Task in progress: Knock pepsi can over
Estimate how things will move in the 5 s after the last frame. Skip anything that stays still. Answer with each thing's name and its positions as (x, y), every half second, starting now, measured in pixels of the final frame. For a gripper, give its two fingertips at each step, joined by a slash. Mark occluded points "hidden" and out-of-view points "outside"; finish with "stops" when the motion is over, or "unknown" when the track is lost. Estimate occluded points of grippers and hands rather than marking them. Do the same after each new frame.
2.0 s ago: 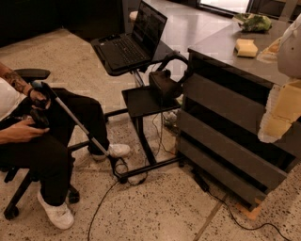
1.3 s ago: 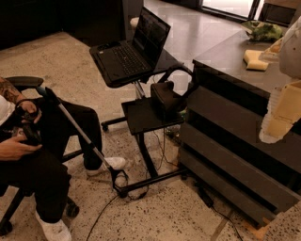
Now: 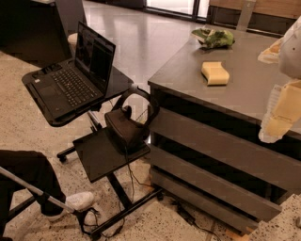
blue pepsi can: hidden (237, 42) (182, 42) (148, 45) (157, 50) (162, 55) (163, 58) stops
robot gripper: (267, 139)/(259, 58) (266, 139)/(258, 58) (266, 139)/(258, 58) (266, 139)/(258, 57) (266, 139)/(258, 57) (265, 137)/(258, 55) (264, 134)/(259, 52) (259, 126)/(261, 47) (247, 106)/(265, 40) (236, 87)/(270, 33) (226, 77)/(264, 30)

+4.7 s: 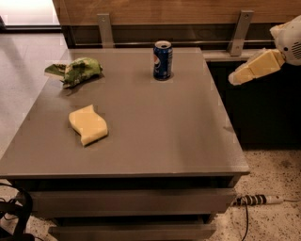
robot gripper: (232, 80)/(271, 30) (223, 76)/(260, 29) (214, 72)/(248, 28) (197, 70)/(227, 32) (180, 72)/(206, 38) (170, 74)/(196, 41) (165, 75)/(191, 42) (163, 73)/(188, 42) (161, 71)/(185, 41) (158, 69)/(180, 43) (157, 65)/(174, 47)

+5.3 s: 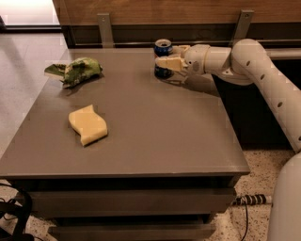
blue pepsi can: (163, 59) (162, 59) (162, 59) (164, 50) (166, 42) (169, 38) (173, 45) (176, 54) (176, 64) (173, 71) (167, 76)
robot gripper: (157, 62)/(169, 49) (156, 62)/(169, 49) (156, 62)/(168, 49) (157, 54)/(168, 40) (158, 45)/(168, 31) (160, 42)/(168, 27) (164, 51)/(170, 35) (168, 60)/(173, 45) (168, 70)/(173, 54) (166, 78)/(171, 62) (160, 83)/(165, 67)

